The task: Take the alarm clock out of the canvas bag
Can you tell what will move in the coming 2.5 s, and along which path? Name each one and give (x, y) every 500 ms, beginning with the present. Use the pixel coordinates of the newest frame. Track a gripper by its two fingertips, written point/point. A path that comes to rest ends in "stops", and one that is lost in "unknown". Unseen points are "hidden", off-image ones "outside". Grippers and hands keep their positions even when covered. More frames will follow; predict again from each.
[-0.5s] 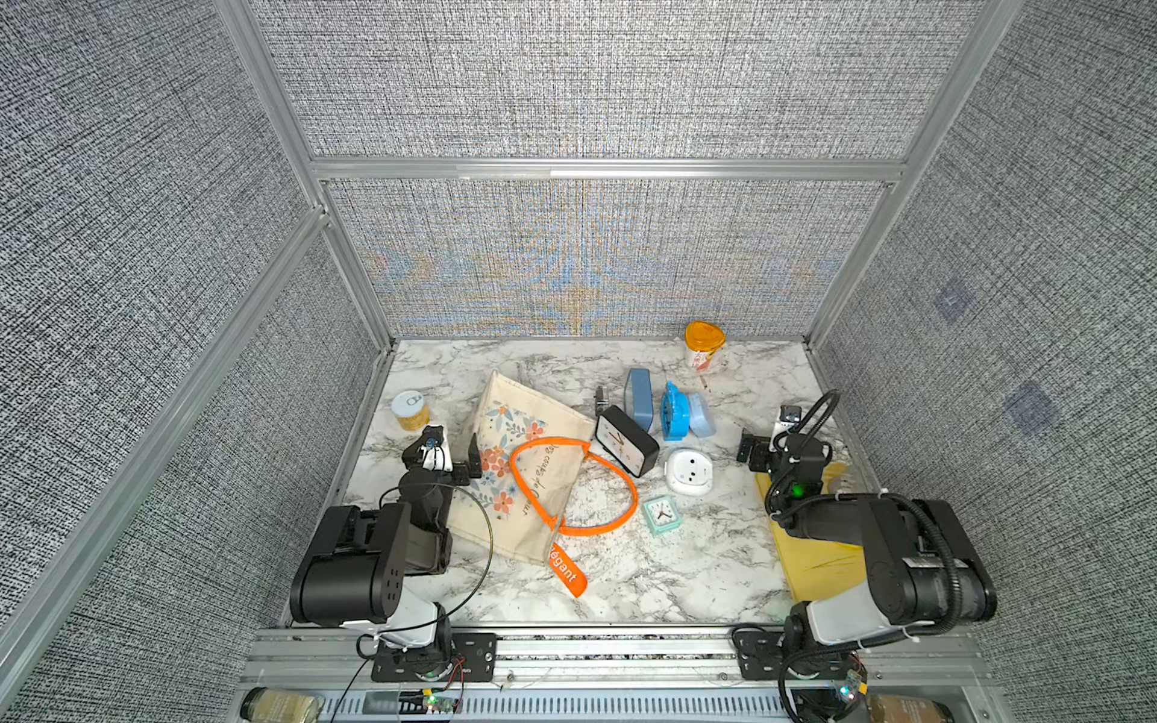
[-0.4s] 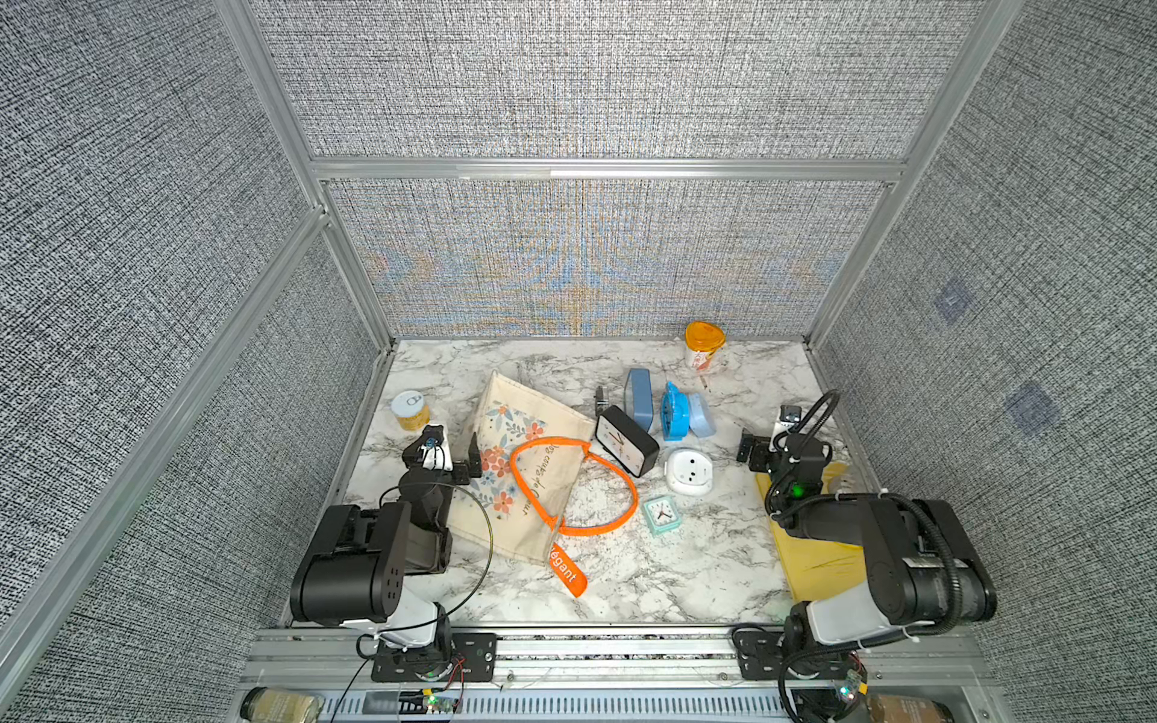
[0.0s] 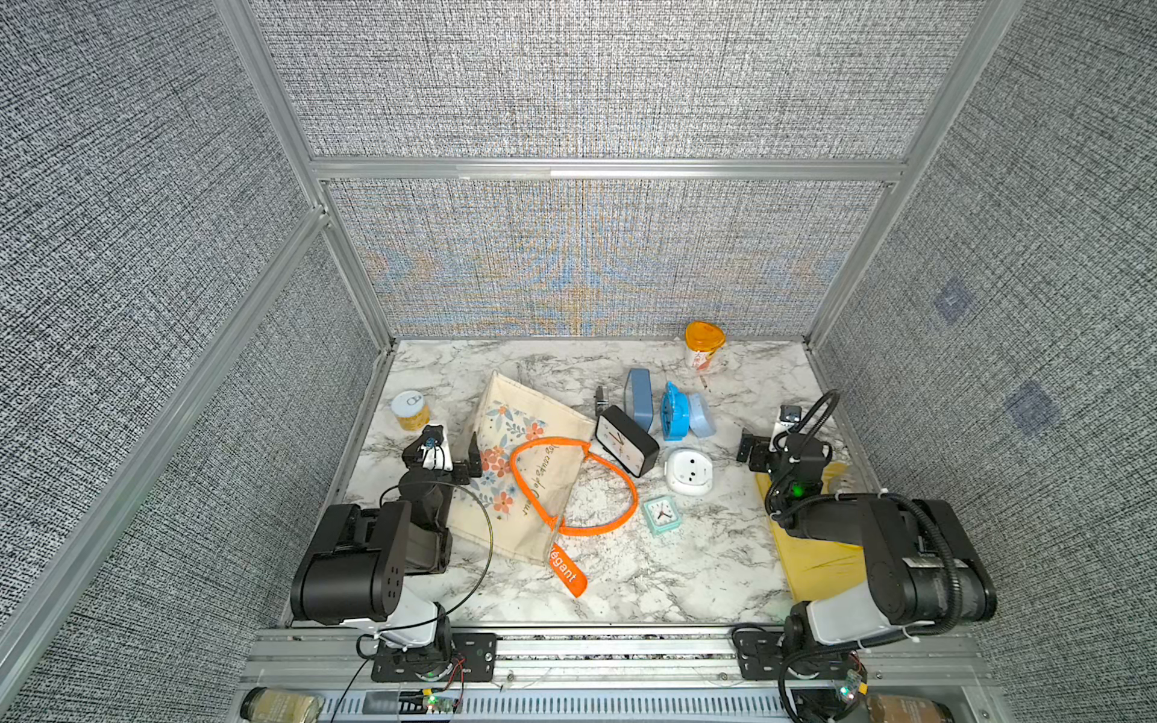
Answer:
left gripper: (452, 459)/(475, 434) (452, 459)/(475, 434) (459, 453)/(473, 465) (454, 454)/(471, 454) (446, 456)/(469, 432) (445, 455)/(468, 432)

